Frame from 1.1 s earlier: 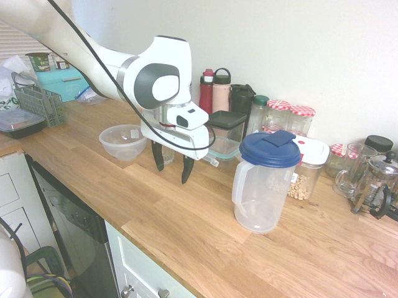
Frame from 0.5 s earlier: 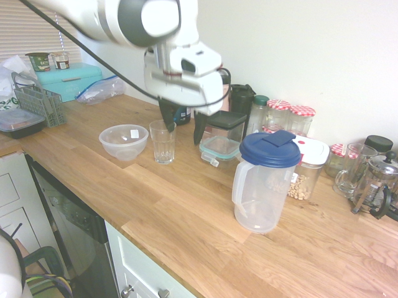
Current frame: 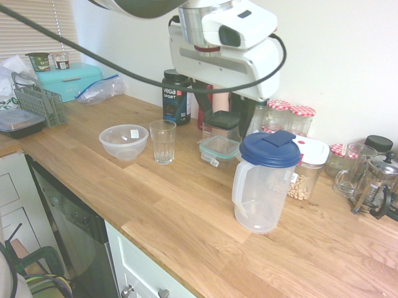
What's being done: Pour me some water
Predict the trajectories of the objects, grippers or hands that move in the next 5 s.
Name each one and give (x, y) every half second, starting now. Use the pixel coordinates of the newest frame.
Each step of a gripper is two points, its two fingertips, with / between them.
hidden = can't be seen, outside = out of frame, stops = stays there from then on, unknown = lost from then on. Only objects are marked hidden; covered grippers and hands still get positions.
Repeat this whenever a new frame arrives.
clear plastic pitcher with blue lid: (264, 182) (264, 182) (264, 182) (264, 182) (264, 182) (229, 154) (194, 126) (168, 106) (178, 115) (180, 121) (175, 109)
gripper: (238, 128)/(208, 114) (255, 164)/(224, 145) (260, 180)/(230, 162) (255, 180)/(235, 167) (247, 179)/(239, 174) (236, 125)/(230, 124) (186, 92)/(180, 92) (166, 72)/(161, 72) (174, 82)/(170, 83) (185, 85)/(181, 86) (186, 81)/(182, 82)

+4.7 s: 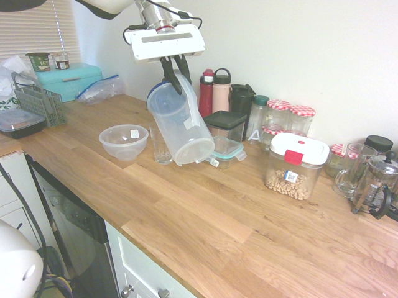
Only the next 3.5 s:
clear plastic pitcher with blue lid: (180, 122) (172, 102) (198, 125) (223, 148) (251, 164) (270, 173) (272, 178) (274, 183)
gripper: (186, 85)/(182, 86) (184, 69)/(180, 70) (214, 81)/(209, 82) (232, 127)/(226, 127) (250, 149)/(245, 148) (265, 175)/(260, 173) (263, 182)/(258, 180) (265, 189)/(261, 187)

